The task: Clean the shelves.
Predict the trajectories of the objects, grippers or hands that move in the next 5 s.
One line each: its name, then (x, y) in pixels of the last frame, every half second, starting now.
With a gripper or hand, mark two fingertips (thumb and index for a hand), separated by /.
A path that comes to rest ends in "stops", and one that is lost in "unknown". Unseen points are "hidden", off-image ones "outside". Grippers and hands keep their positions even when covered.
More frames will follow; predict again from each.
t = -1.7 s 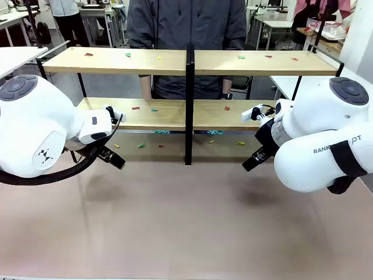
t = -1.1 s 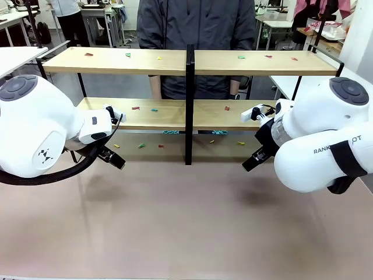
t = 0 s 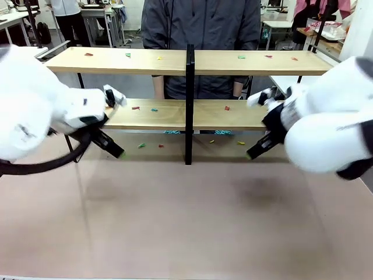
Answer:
turquoise microfiber duster: (180, 124) (179, 124) (177, 121) (175, 110) (179, 68) (178, 3) hidden hidden hidden (142, 3) (131, 8)
hand on the left: (166, 117)/(163, 125) (165, 117)/(162, 124) (165, 111)/(161, 119) (165, 92)/(161, 102) (168, 51)/(164, 60) (181, 8)/(170, 13) outside outside outside (160, 6)/(150, 2) (161, 10)/(154, 5)
robot's left gripper: (118, 154)/(101, 138) (7, 96)/outside outside outside outside outside stops
robot's right gripper: (268, 141)/(248, 154) outside/(361, 95) outside/(371, 78) outside/(368, 66) outside/(371, 62) outside outside outside outside stops

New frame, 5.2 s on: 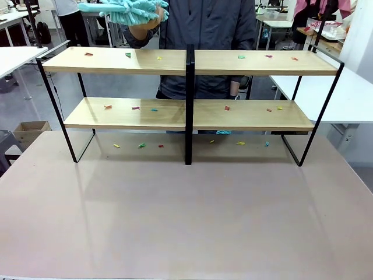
turquoise microfiber duster: (126, 10) (126, 11) (126, 13) (128, 13) (131, 13) (132, 13) (133, 12) (133, 11) (86, 5) (33, 4) (9, 4)
turquoise microfiber duster: (215, 124) (215, 124) (216, 124) (216, 124) (216, 124) (217, 124) (218, 124) (221, 124) (226, 125) (226, 125) (222, 124)
hand on the left: (161, 12)/(156, 6) (162, 12)/(157, 7) (162, 13)/(158, 8) (164, 14)/(160, 9) (166, 14)/(162, 9) (167, 14)/(163, 9) (168, 13)/(164, 8) (173, 21)/(154, 19) (173, 81)/(159, 86) (164, 125)/(161, 131) (162, 129)/(158, 134)
hand on the right: (227, 118)/(230, 125) (227, 118)/(230, 125) (227, 118)/(230, 125) (227, 118)/(230, 125) (228, 118)/(231, 125) (228, 118)/(231, 125) (229, 118)/(232, 126) (234, 119)/(237, 127) (240, 121)/(243, 128) (239, 124)/(242, 131) (237, 127)/(241, 134)
robot's left gripper: outside (44, 3)/(41, 19) outside/(80, 12) (106, 4)/(100, 40) outside/(109, 39) (120, 16)/(119, 24) (122, 9)/(121, 22) (122, 13)/(122, 18) outside/(111, 4) outside outside

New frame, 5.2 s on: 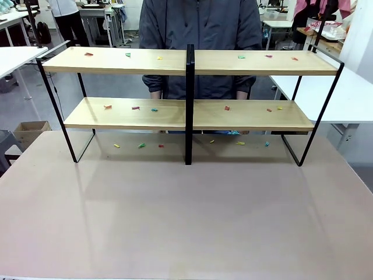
turquoise microfiber duster: (3, 3) (6, 3) (11, 11) (16, 18) (26, 49) (52, 174) (70, 164) (87, 147) (103, 132) (118, 128) (133, 124)
turquoise microfiber duster: (220, 124) (213, 124) (209, 91) (205, 59) (196, 31) (171, 22) (166, 37) (130, 35) (99, 33) (95, 30) (90, 27)
yellow paper scrap: (159, 58) (159, 58) (159, 58) (159, 58) (159, 58) (159, 58) (159, 58) hidden hidden hidden (91, 138)
hand on the left: (163, 128)/(160, 134) (167, 119)/(164, 127) (173, 88)/(170, 96) (179, 56)/(176, 65) (180, 28)/(178, 37) (163, 13)/(163, 25) (167, 14)/(159, 21) (146, 19)/(137, 20) (128, 22)/(119, 19) (120, 22)/(112, 20) (113, 22)/(105, 20)
hand on the right: (237, 128)/(241, 134) (233, 120)/(235, 127) (231, 117)/(234, 124) (230, 114)/(233, 122) (228, 111)/(231, 119) (225, 110)/(227, 118) stops
robot's left gripper: outside outside outside outside outside outside (5, 176)/(6, 172) (62, 157)/(61, 155) (79, 147)/(76, 145) (101, 142)/(98, 141) (115, 139)/(112, 139)

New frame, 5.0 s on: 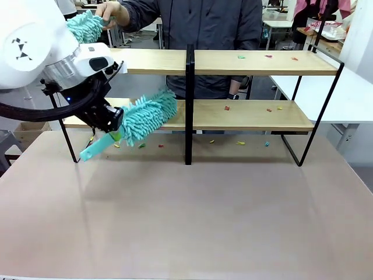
turquoise microfiber duster: (133, 124) (118, 118) (99, 118) (74, 116) (70, 112) (80, 124) (69, 135) (44, 127) hidden hidden hidden
turquoise microfiber duster: (90, 27) (125, 19) (176, 75) (182, 118) (172, 121) (168, 121) (162, 110) (163, 108) (150, 126) (89, 123) (141, 120)
red paper scrap: hidden (91, 147) (91, 147) (91, 147) (91, 147) hidden hidden (91, 147) (82, 147) (61, 148) (61, 148)
blue paper scrap: hidden hidden hidden (89, 145) (89, 145) hidden hidden (89, 145) (83, 145) (67, 144) (67, 144)
yellow paper scrap: (117, 146) (117, 146) (117, 146) (117, 146) (117, 146) hidden hidden (117, 146) (100, 145) (57, 145) (57, 145)
hand on the left: (113, 22)/(105, 20) (126, 16)/(121, 22) (159, 60)/(156, 70) (174, 102)/(171, 111) (170, 113)/(166, 121) (167, 121)/(163, 128) (159, 105)/(156, 112) (158, 81)/(153, 88) (156, 94)/(149, 99) (124, 96)/(113, 98) (150, 96)/(143, 99)
hand on the right: (224, 112)/(227, 120) (224, 112)/(226, 120) (227, 112)/(229, 120) (235, 113)/(238, 121) (234, 122)/(238, 129) (232, 128)/(235, 134) (233, 125)/(236, 131) (237, 117)/(240, 125) (242, 114)/(245, 122) stops
robot's left gripper: (115, 139)/(112, 139) (106, 132)/(102, 132) (89, 135)/(84, 135) (62, 134)/(57, 135) (67, 126)/(63, 127) (82, 135)/(78, 136) (12, 166)/(11, 163) outside outside outside outside

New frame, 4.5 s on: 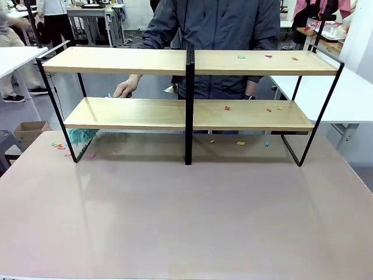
turquoise microfiber duster: hidden hidden hidden hidden (62, 144) (125, 200) (189, 186) (232, 165) (235, 147) (221, 121) (217, 115)
turquoise microfiber duster: (89, 123) (141, 120) (169, 119) (166, 121) hidden hidden (186, 107) hidden hidden hidden (243, 127)
yellow paper scrap: (241, 143) (241, 143) (241, 143) (241, 143) (241, 143) (241, 143) hidden hidden hidden (241, 143) (255, 141)
hand on the left: (124, 96)/(113, 98) (150, 96)/(143, 99) (165, 104)/(161, 109) (166, 121)/(162, 128) (167, 127)/(164, 133) (171, 116)/(168, 123) (180, 88)/(177, 96) outside outside outside (238, 98)/(245, 101)
hand on the right: (241, 113)/(244, 121) (239, 114)/(242, 122) (237, 116)/(240, 124) (235, 121)/(238, 129) (236, 124)/(240, 131) (237, 114)/(240, 123) (241, 109)/(244, 117) (246, 107)/(249, 115) (247, 105)/(250, 113) stops
robot's left gripper: outside outside outside outside outside (14, 224)/(17, 219) (151, 220)/(149, 217) (223, 182)/(219, 181) (224, 167)/(219, 167) (215, 143)/(210, 143) (215, 136)/(211, 136)

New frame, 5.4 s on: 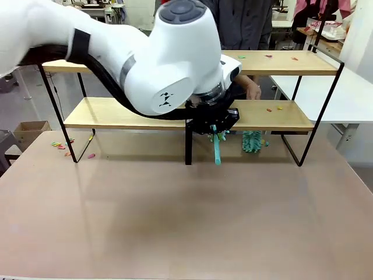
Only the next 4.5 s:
turquoise microfiber duster: (217, 113) (235, 113) (269, 116) (245, 114) (221, 112) (197, 111) (173, 109) (149, 108) (139, 107) (134, 95)
turquoise microfiber duster: (252, 127) (279, 132) (282, 128) hidden hidden hidden hidden hidden (227, 123) (223, 123)
red paper scrap: (269, 110) (269, 110) hidden hidden hidden hidden hidden (300, 154) stops
yellow paper scrap: (280, 108) (280, 108) hidden hidden hidden hidden hidden (319, 160) stops
yellow paper scrap: (262, 141) hidden hidden hidden hidden hidden hidden (303, 142) stops
hand on the left: (249, 99)/(256, 102) (261, 97)/(268, 101) outside outside outside outside outside outside outside outside
robot's left gripper: (218, 138)/(214, 138) (238, 138)/(234, 139) (267, 141)/(263, 141) (297, 142)/(292, 143) (294, 129)/(290, 130) (251, 157)/(247, 157) (147, 133)/(143, 134) (147, 133)/(143, 134) (147, 133)/(143, 134) (118, 130)/(114, 132)

